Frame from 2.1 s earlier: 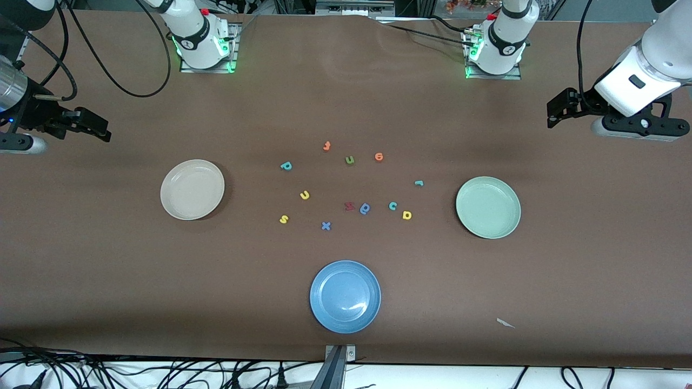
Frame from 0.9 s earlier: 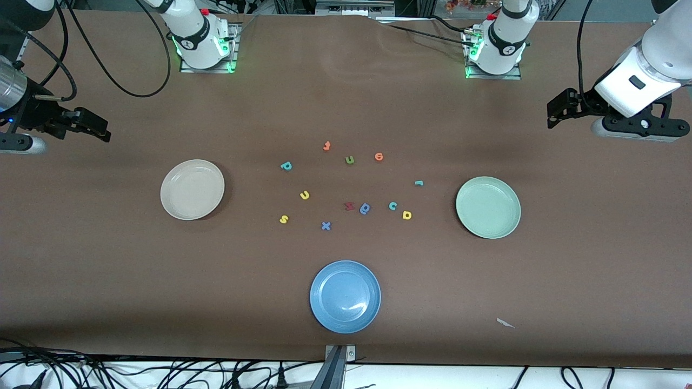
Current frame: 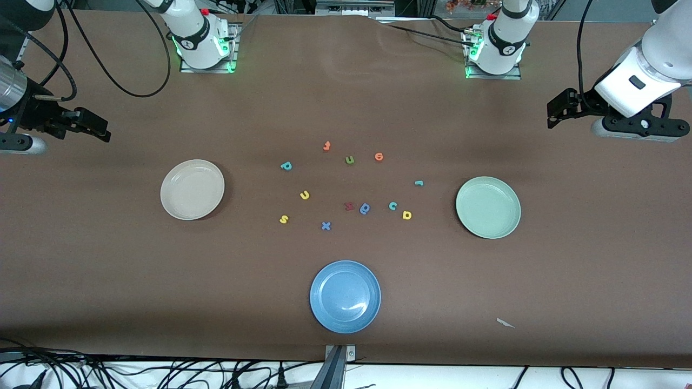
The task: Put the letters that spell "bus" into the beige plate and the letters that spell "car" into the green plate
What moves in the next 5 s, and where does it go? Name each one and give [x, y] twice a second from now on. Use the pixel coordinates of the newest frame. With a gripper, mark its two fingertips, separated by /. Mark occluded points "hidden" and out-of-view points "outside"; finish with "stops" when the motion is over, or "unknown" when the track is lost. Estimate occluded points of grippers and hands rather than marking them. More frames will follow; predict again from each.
robot's left gripper: [549, 124]/[592, 127] [549, 124]/[592, 127] [549, 124]/[592, 127] [549, 124]/[592, 127] [549, 123]/[592, 127] [549, 123]/[591, 126] [549, 122]/[591, 126] [549, 122]/[591, 126] [538, 129]/[579, 134] [479, 159]/[516, 170] [419, 177]/[449, 193]

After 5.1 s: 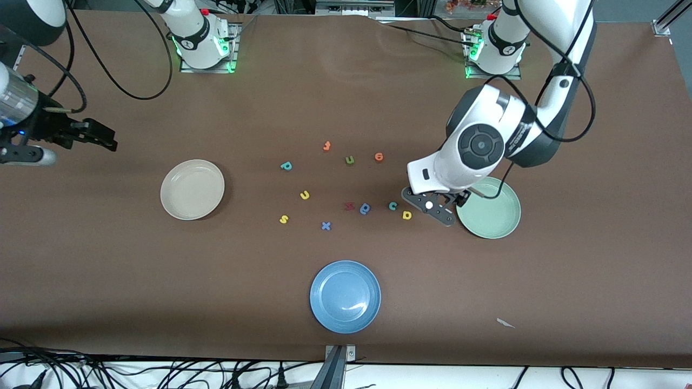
yellow letter a: [407, 215] hidden hidden hidden hidden hidden hidden hidden hidden [478, 212] [478, 212]
robot's left gripper: [418, 179]/[446, 197] [413, 197]/[429, 223] [409, 205]/[418, 232] [401, 201]/[407, 226] [402, 210]/[404, 221] [409, 212]/[410, 220] [467, 214]/[471, 222] [476, 207]/[480, 216] [466, 189]/[480, 215] [436, 176]/[459, 196] [425, 177]/[453, 187]
robot's right gripper: [74, 145]/[114, 147] [147, 170]/[183, 174] [224, 163]/[252, 170] [263, 160]/[284, 175] [277, 162]/[295, 180] [281, 160]/[297, 179] [277, 153]/[292, 171] stops

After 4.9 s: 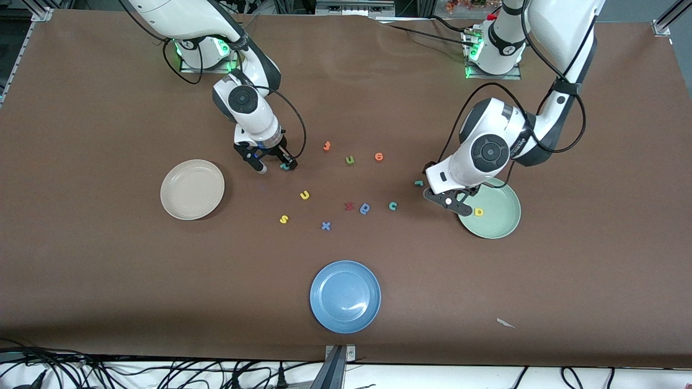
teal letter r: [418, 183] hidden hidden hidden hidden hidden hidden hidden hidden hidden [483, 206]
robot's left gripper: [430, 177]/[457, 189] [409, 171]/[435, 180] [404, 175]/[428, 183] [407, 177]/[425, 183] [413, 181]/[421, 184] [419, 180]/[428, 184] [463, 193]/[472, 197] [474, 195]/[495, 203] [431, 189]/[460, 199] [381, 185]/[408, 198] [385, 194]/[409, 207]
robot's right gripper: [280, 156]/[292, 167] [281, 157]/[292, 167] [280, 160]/[290, 169] [281, 161]/[290, 169] [282, 162]/[289, 168] [281, 163]/[287, 168] [280, 163]/[286, 168] [280, 163]/[286, 167] [280, 163]/[286, 167] [279, 163]/[285, 167] [268, 164]/[274, 169]

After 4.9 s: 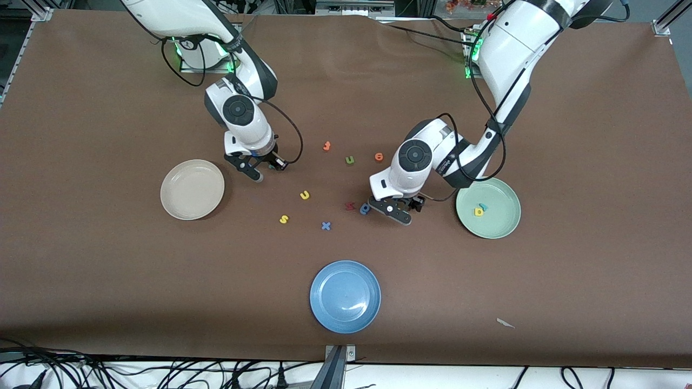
robot's left gripper: [384, 193]/[408, 206] [384, 200]/[402, 210] [385, 200]/[399, 209] [388, 204]/[394, 207] [434, 211]/[441, 215] [490, 209]/[496, 213] [497, 195]/[505, 200] [494, 193]/[520, 209] [498, 175]/[532, 191] [542, 168]/[584, 180] [547, 159]/[591, 164]
robot's right gripper: [272, 163]/[278, 168] [223, 168]/[231, 171] [189, 172]/[198, 175] [188, 178]/[214, 185] [233, 194]/[257, 206] [262, 204]/[284, 219] [266, 208]/[288, 222] [270, 210]/[288, 223] [274, 213]/[286, 222] [278, 215]/[283, 219] [263, 214]/[269, 217]

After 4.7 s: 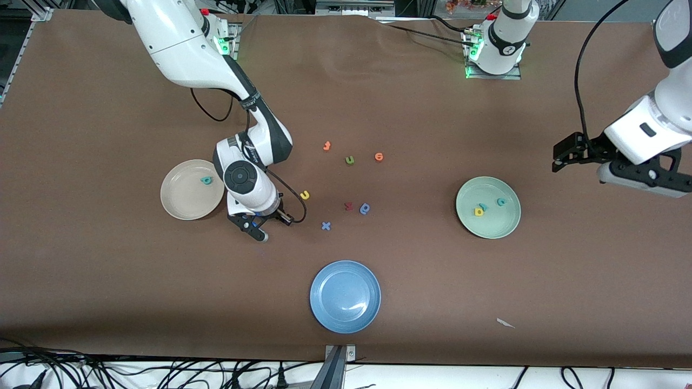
robot's left gripper: [553, 168]/[596, 178] [536, 157]/[579, 162] [539, 148]/[582, 154] [545, 146]/[588, 152] [542, 142]/[585, 148] stops
robot's right gripper: [278, 215]/[283, 219] [234, 205]/[239, 208] [192, 181]/[201, 184] [213, 182]/[239, 193] [264, 186]/[287, 200] [290, 186]/[311, 201] [294, 188]/[312, 201] [299, 192]/[311, 201] [301, 193]/[308, 198] [299, 194]/[306, 199] [236, 196]/[244, 199]

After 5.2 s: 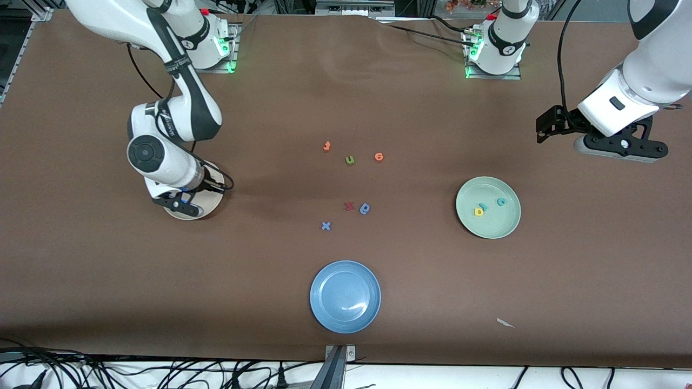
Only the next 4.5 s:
robot's right gripper: [211, 187]/[219, 190] [193, 184]/[208, 188] [170, 195]/[201, 201] [115, 181]/[150, 188] [82, 145]/[122, 151] [83, 132]/[123, 136] stops

